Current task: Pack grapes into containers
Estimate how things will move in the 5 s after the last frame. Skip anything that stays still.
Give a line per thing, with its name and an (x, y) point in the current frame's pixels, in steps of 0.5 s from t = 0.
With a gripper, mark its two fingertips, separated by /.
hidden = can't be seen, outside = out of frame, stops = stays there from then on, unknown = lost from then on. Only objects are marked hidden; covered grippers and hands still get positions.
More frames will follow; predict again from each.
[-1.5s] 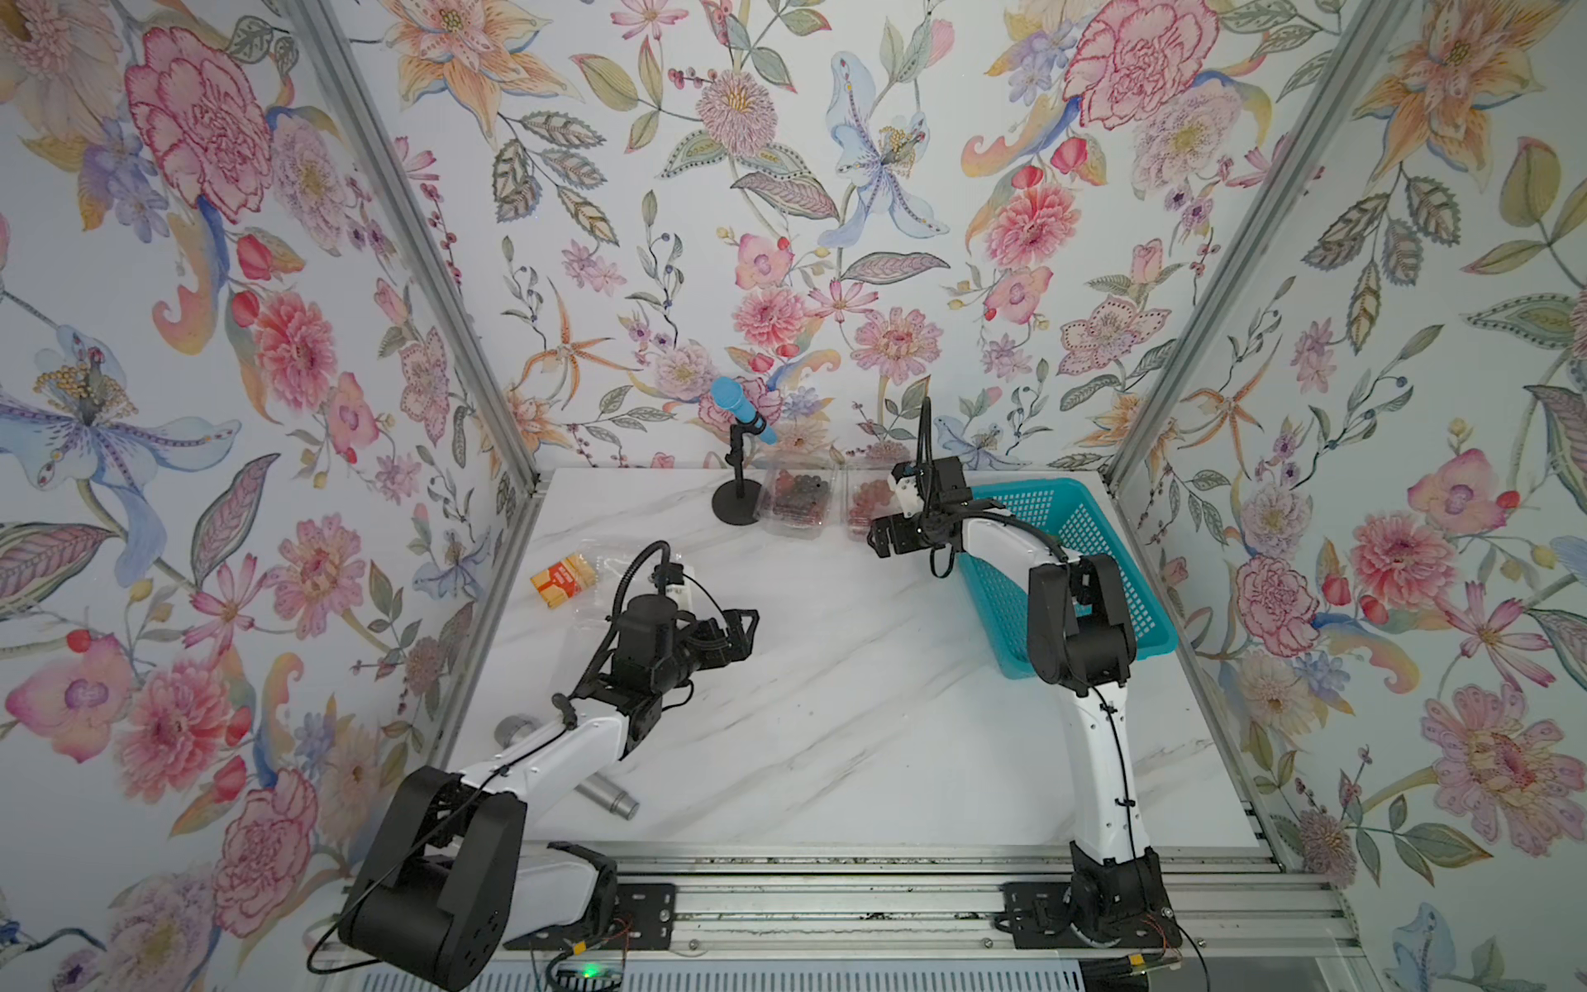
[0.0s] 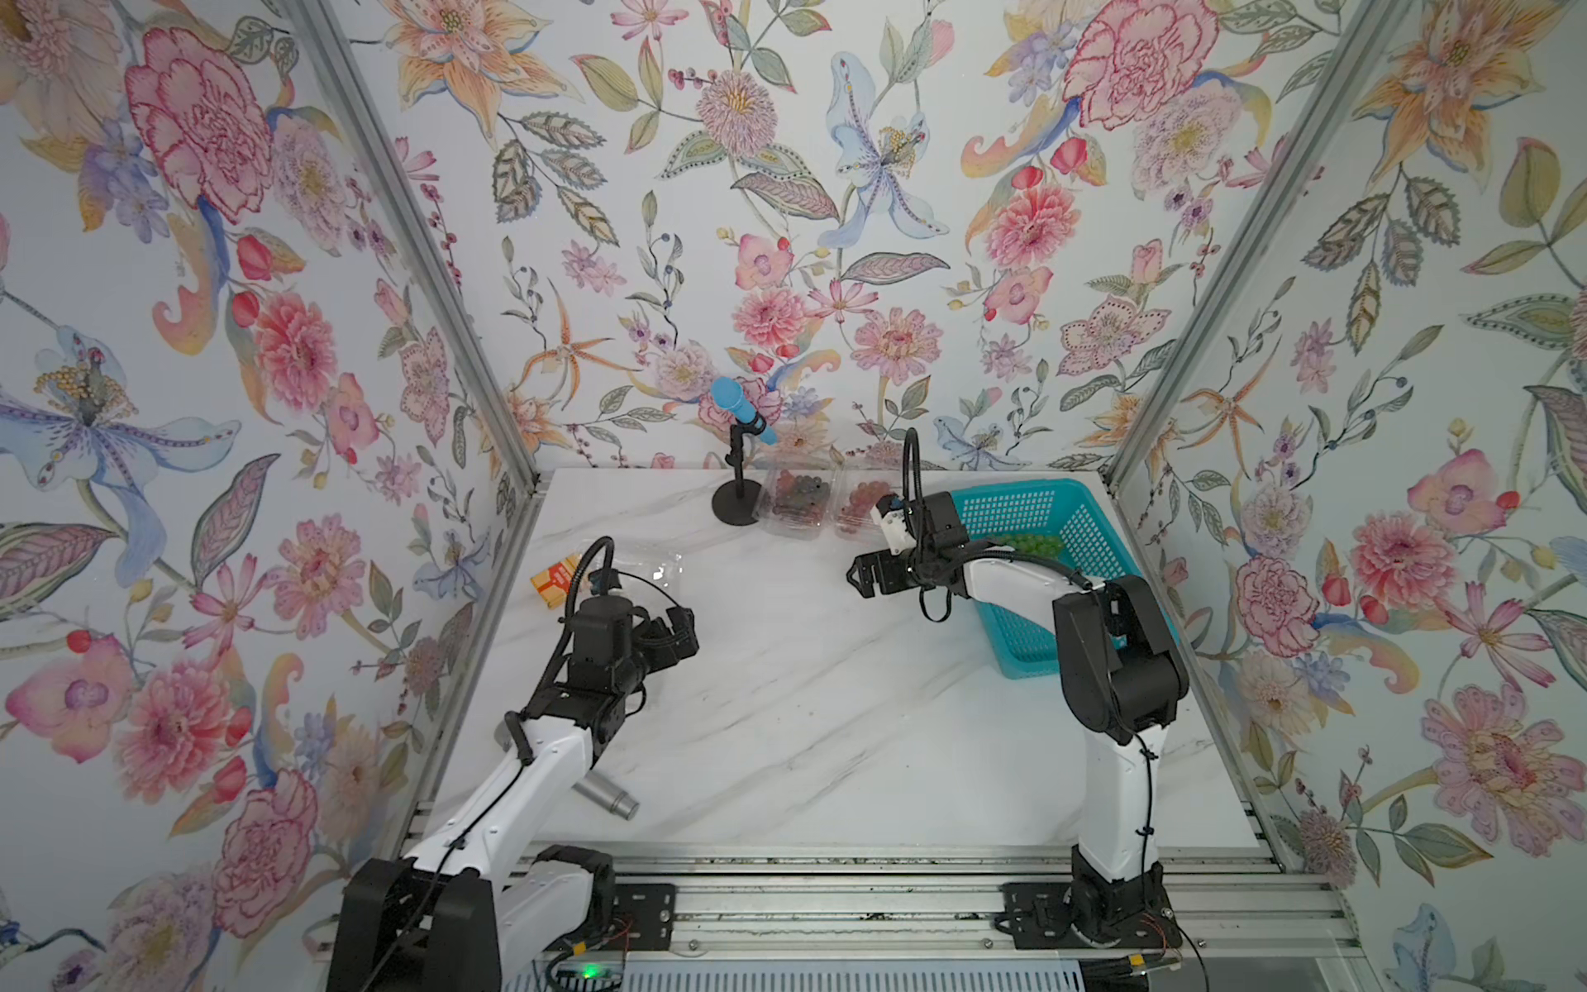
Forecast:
clear plastic clamshell container: (635, 590) (647, 606) (660, 622) (685, 640) (732, 659) (734, 665) (734, 665) (730, 657) (751, 630) (772, 609) (776, 609)
robot's left gripper: (635, 634)/(692, 614) (635, 584)/(686, 560) (667, 563)/(712, 542) (736, 581)/(779, 565) (787, 621)/(833, 614) (708, 577)/(759, 571) (659, 623)/(708, 607) (649, 640)/(697, 620) (659, 645)/(705, 625) (675, 639)/(720, 621) (705, 640)/(749, 625)
robot's right gripper: (847, 576)/(892, 565) (823, 619)/(868, 597) (856, 604)/(902, 587) (874, 600)/(920, 590) (891, 593)/(938, 589) (815, 578)/(862, 559) (740, 594)/(781, 558) (766, 577)/(783, 563) (846, 601)/(865, 601) (835, 559)/(892, 542) (800, 557)/(838, 515)

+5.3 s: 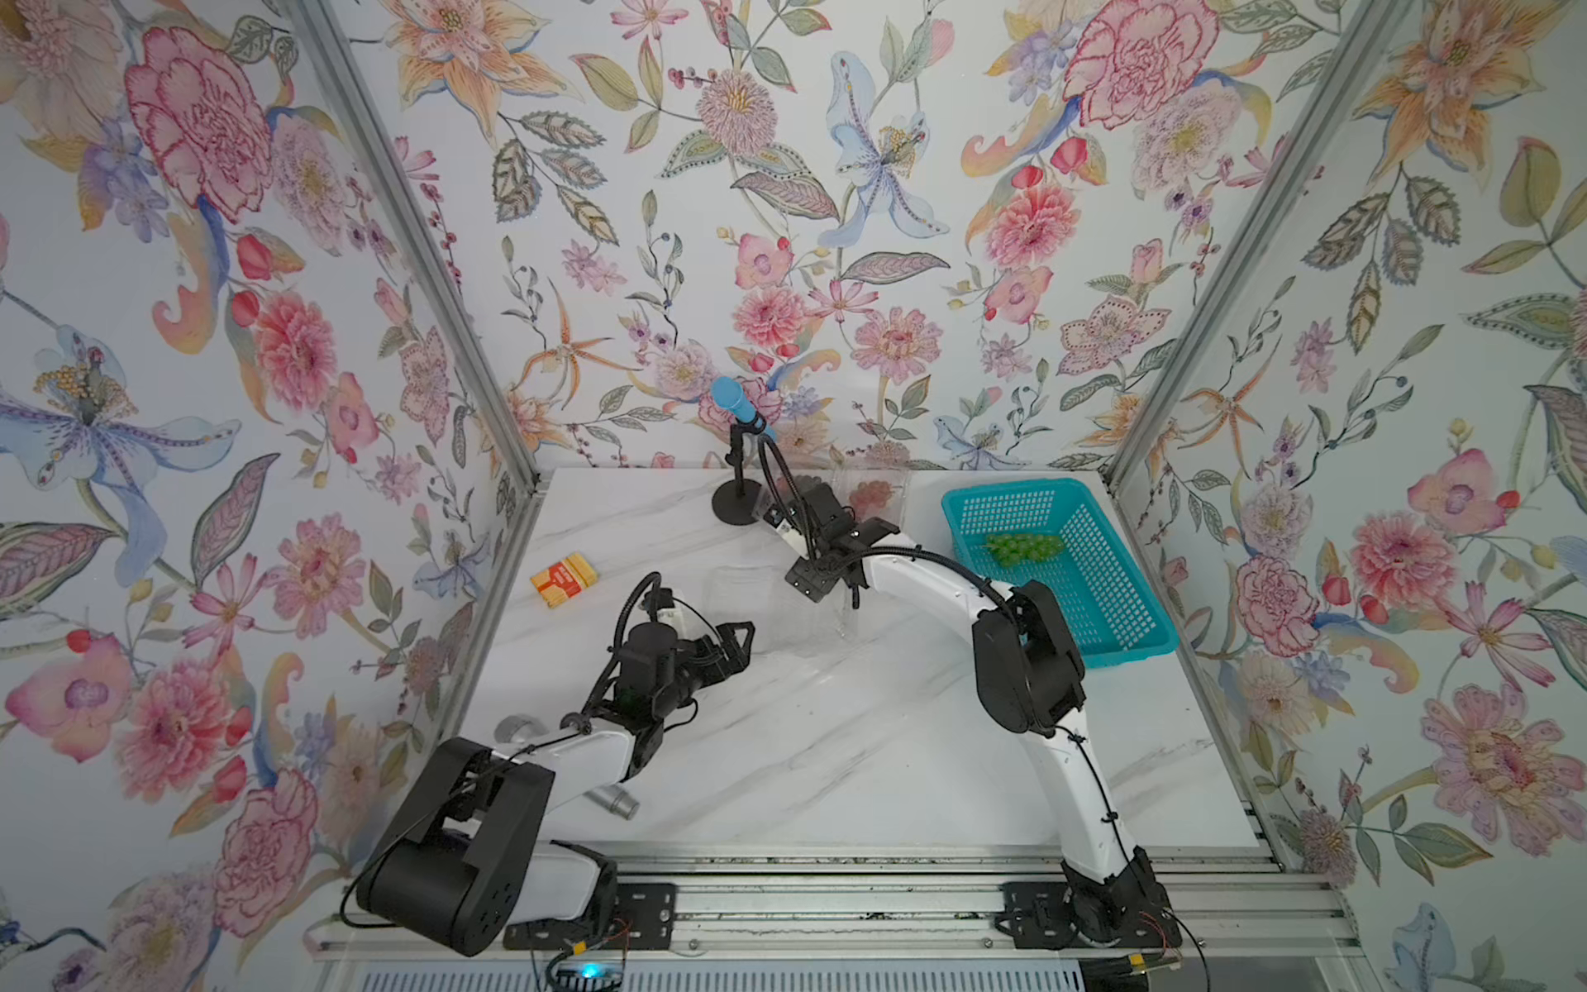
robot's left gripper: (709, 644)/(753, 628) (715, 643)/(759, 627) (715, 640)/(759, 625) (718, 631)/(762, 617) (721, 606)/(770, 597) (718, 585)/(770, 580) (759, 567)/(815, 574) (794, 571)/(851, 583) (809, 579)/(866, 594) (828, 563)/(887, 579) (828, 570)/(886, 588)
robot's right gripper: (804, 577)/(835, 534) (816, 606)/(840, 576) (827, 630)/(859, 622) (824, 631)/(873, 630) (813, 603)/(870, 596) (905, 531)/(965, 538) (1004, 544)/(1063, 565) (1004, 558)/(1058, 582) (980, 586)/(1029, 614) (995, 544)/(1037, 580) (966, 534)/(985, 571)

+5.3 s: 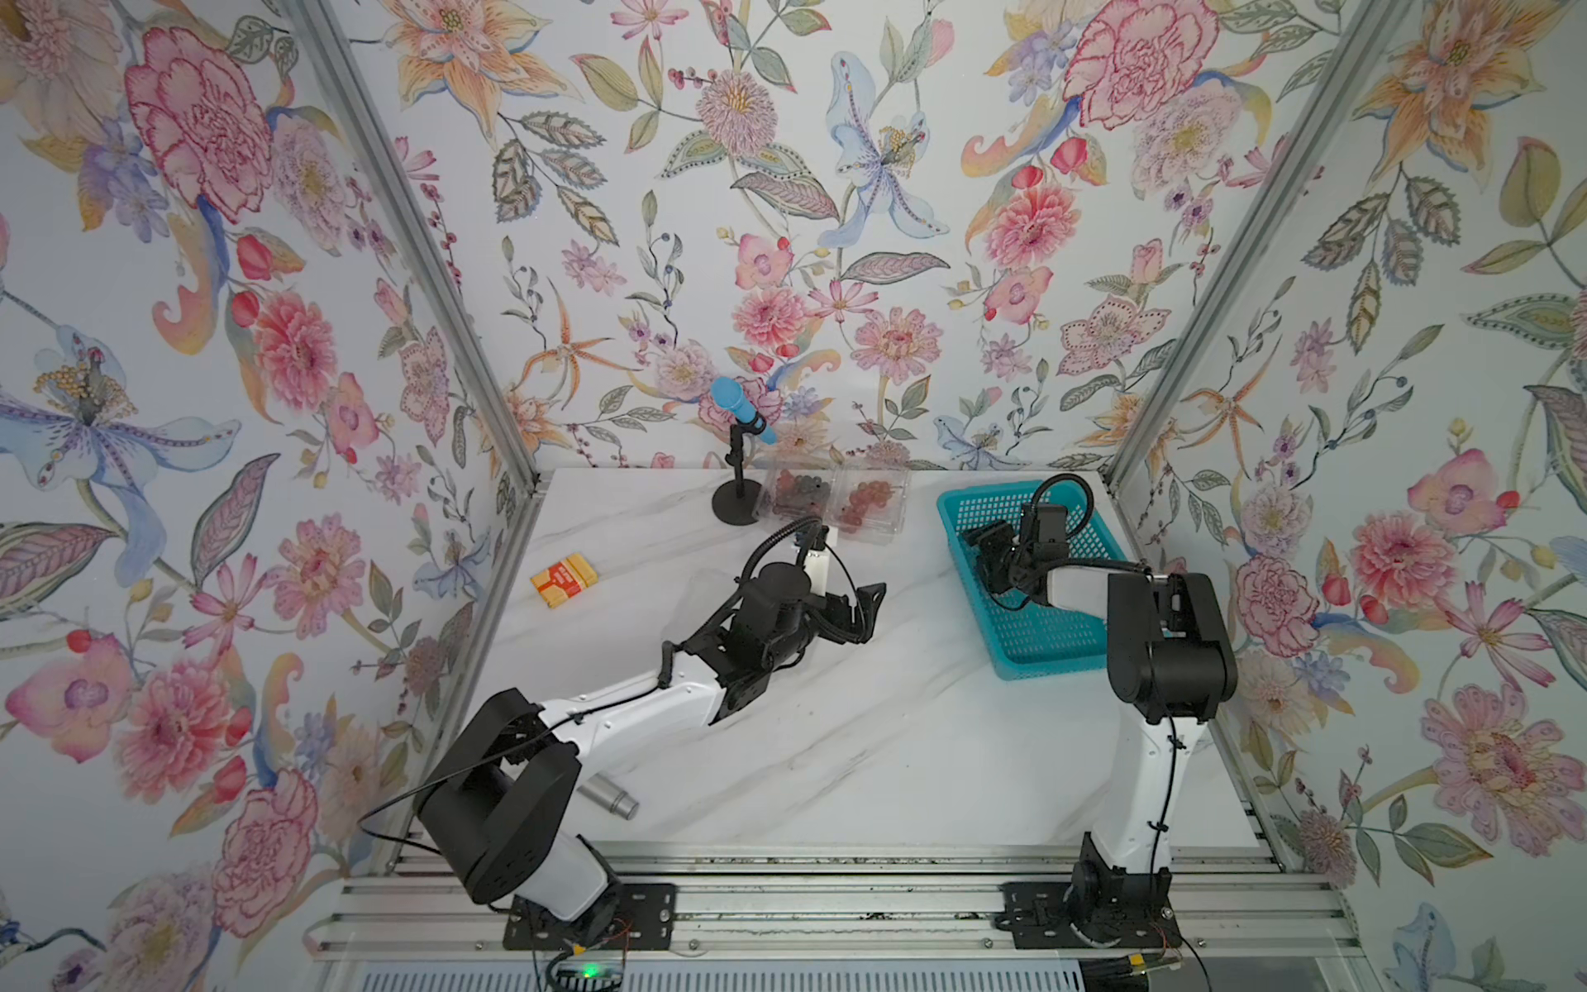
green grape bunch: (1007, 546) hidden hidden hidden hidden hidden (961, 526) (831, 542) (782, 591) (801, 622) (815, 630)
robot's left gripper: (827, 572)/(885, 590) (824, 579)/(882, 597) (823, 580)/(881, 599) (823, 580)/(881, 600) (821, 580)/(879, 600) (784, 564)/(842, 576) (726, 551)/(785, 552) (695, 589)/(751, 583) (686, 599)/(742, 592) stops
robot's right gripper: (965, 533)/(976, 564) (977, 536)/(982, 554) (984, 539)/(986, 547) (993, 555)/(993, 556) (1008, 548)/(1008, 549) (1016, 542)/(1017, 543) (976, 479)/(977, 479) (816, 513)/(817, 514) (761, 588)/(762, 588) (803, 662)/(804, 663) (815, 642)/(823, 644)

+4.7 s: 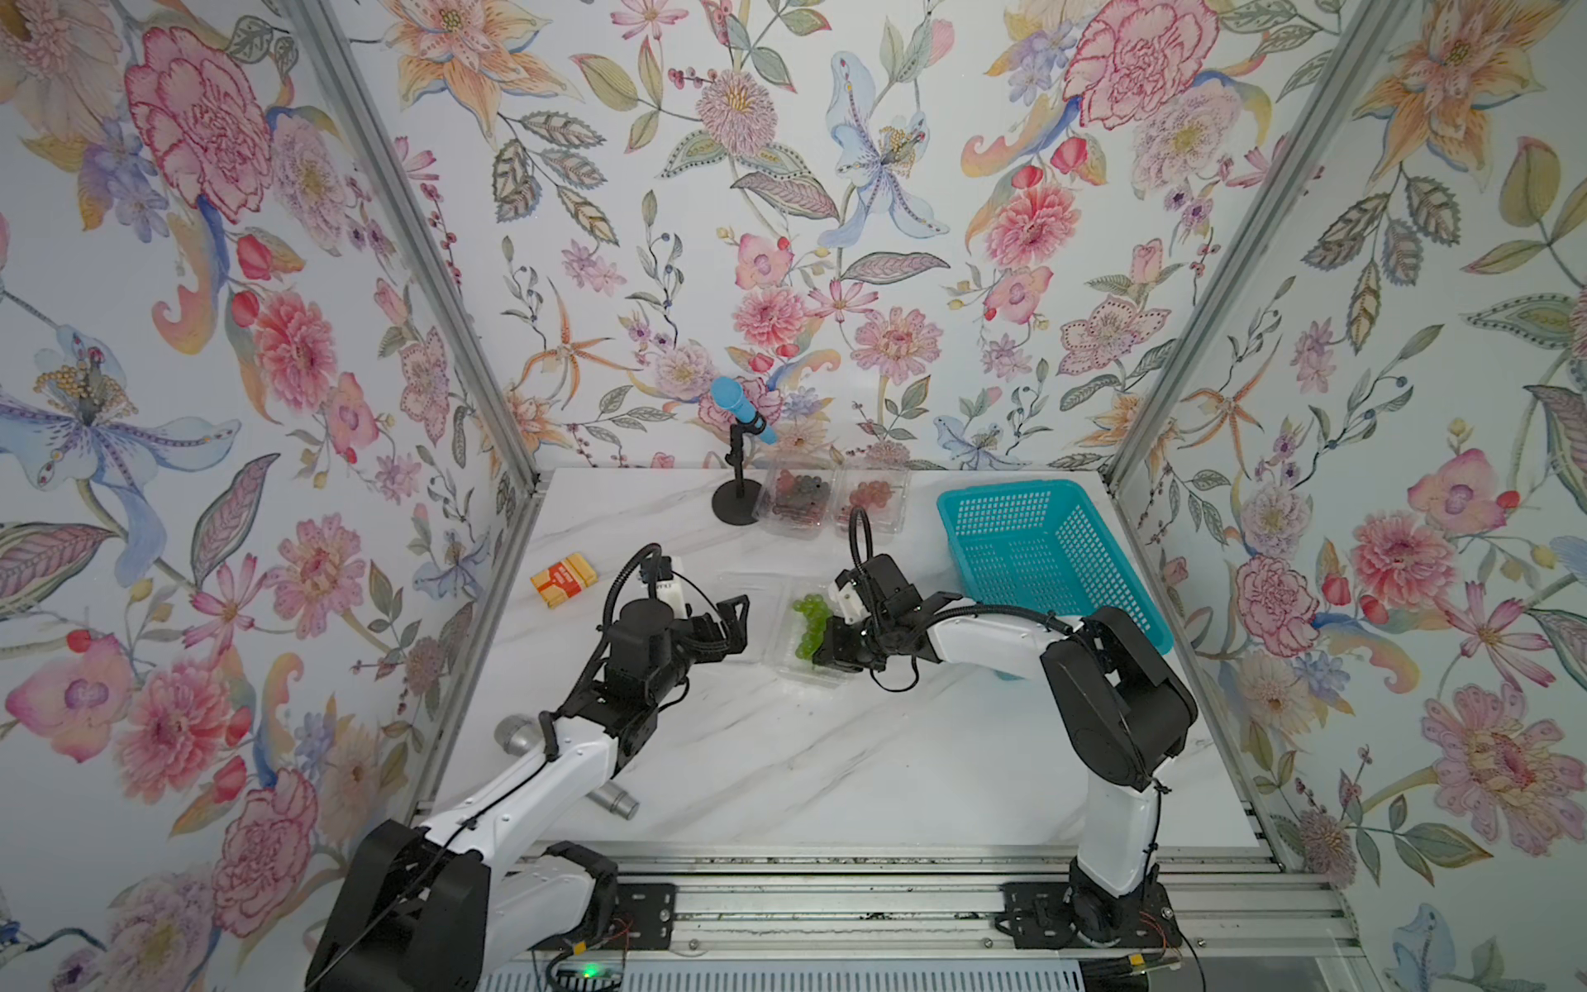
robot's left gripper: (691, 607)/(746, 600) (693, 604)/(747, 597) (691, 611)/(744, 601) (683, 621)/(734, 606) (689, 626)/(739, 612) (689, 629)/(739, 616) (706, 615)/(752, 605) (707, 611)/(753, 601) (703, 590)/(750, 581) (716, 569)/(764, 564) (756, 554)/(805, 556)
robot's right gripper: (814, 659)/(815, 659) (821, 619)/(843, 624) (835, 629)/(884, 638) (822, 645)/(871, 656) (800, 635)/(847, 646) (803, 638)/(851, 648) (803, 631)/(851, 642) (801, 629)/(849, 639) (803, 628)/(852, 636) (791, 617)/(839, 627) (787, 619)/(832, 632)

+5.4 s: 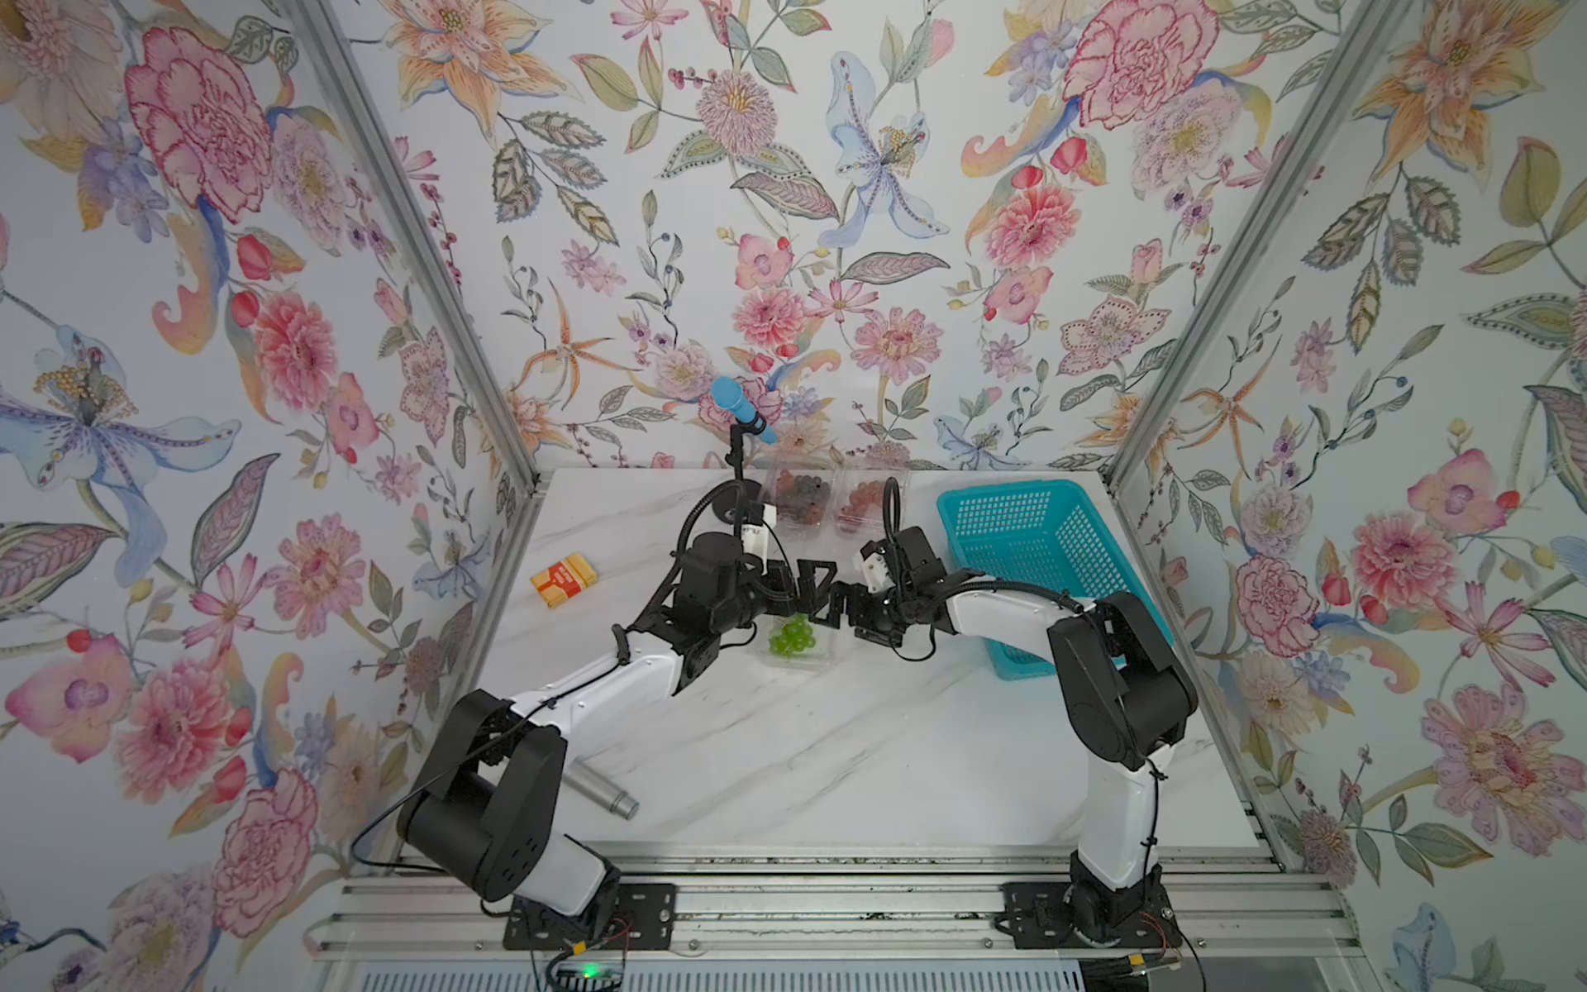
green grape bunch: (793, 630) (796, 632) (794, 635) (788, 636) (772, 632) stops
robot's left gripper: (787, 565)/(836, 568) (805, 585)/(851, 584) (804, 600)/(847, 595) (786, 602)/(829, 595) (759, 583)/(802, 574) (755, 592)/(798, 582) stops
robot's right gripper: (811, 617)/(853, 632) (848, 619)/(888, 637) (835, 622)/(871, 639) (814, 638)/(844, 653) (780, 621)/(803, 633) (788, 611)/(811, 627) (819, 575)/(850, 602) (811, 548)/(826, 566) (802, 559)/(809, 569) stops

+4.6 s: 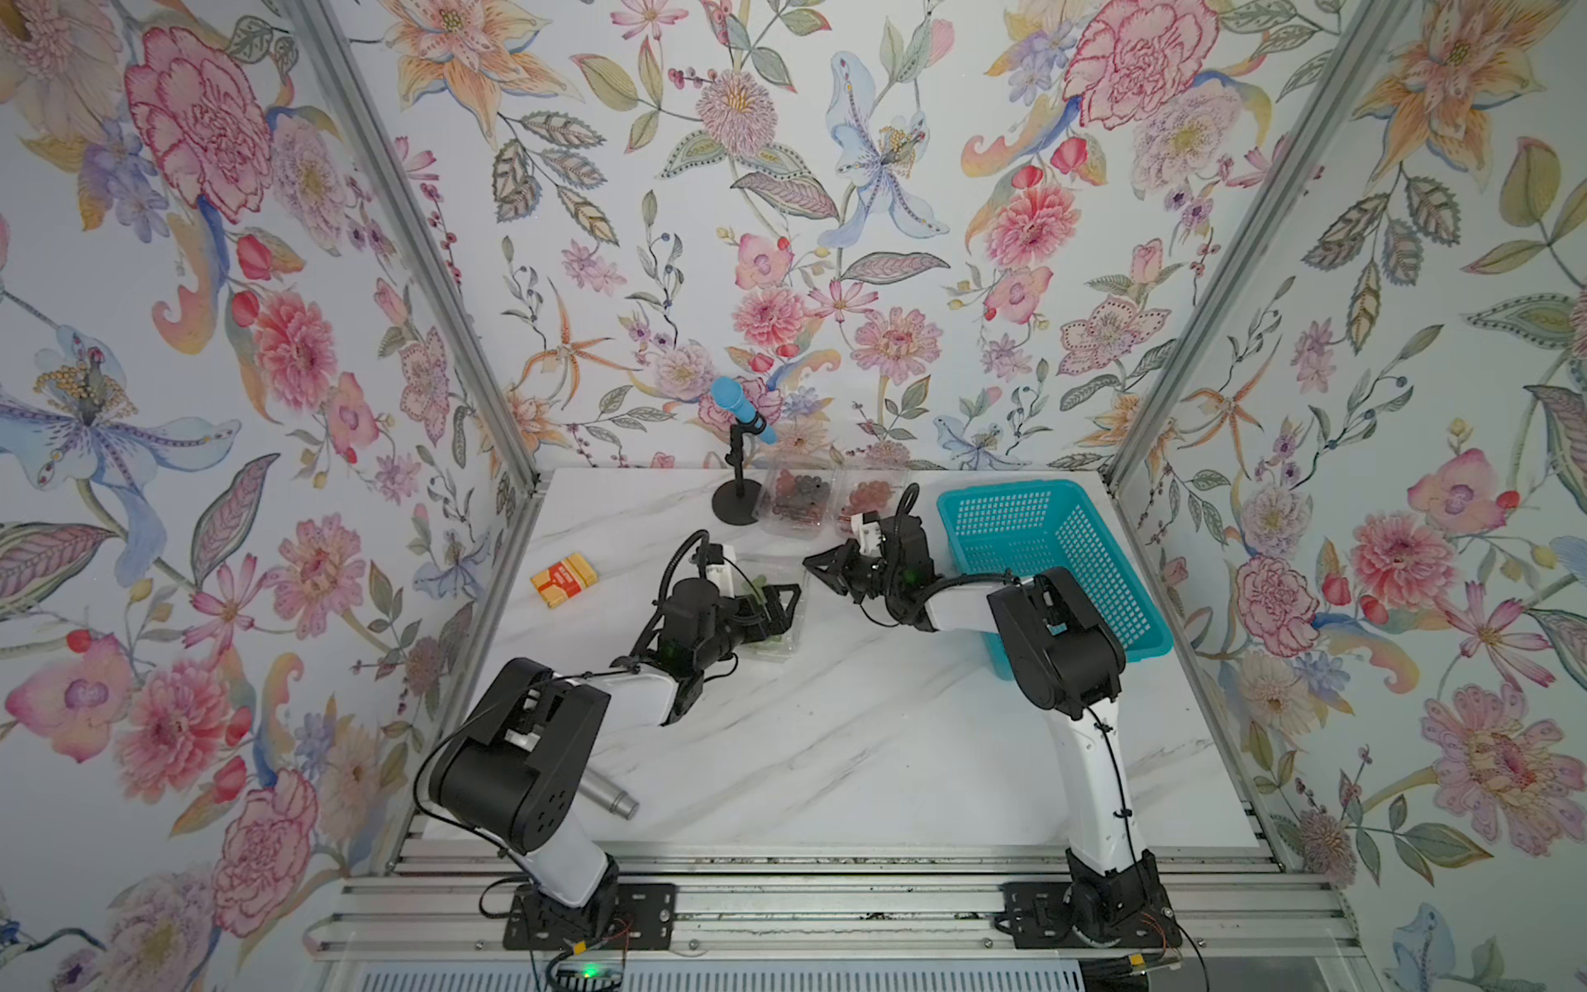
robot's left gripper: (754, 599)/(797, 589) (754, 600)/(797, 590) (743, 600)/(789, 592) (738, 602)/(785, 594) (737, 601)/(785, 594) (737, 601)/(785, 594) (737, 602)/(785, 595) (737, 602)/(785, 595) (737, 602)/(785, 595) (736, 603)/(784, 596) (723, 562)/(776, 558)
robot's right gripper: (803, 562)/(805, 565) (805, 565)/(806, 567) (803, 574)/(805, 576) (798, 605)/(803, 610) (816, 576)/(826, 586) (800, 577)/(808, 586) (794, 578)/(799, 586) (793, 584)/(796, 588) (791, 586)/(792, 589) (792, 588)/(793, 590) (797, 580)/(826, 602)

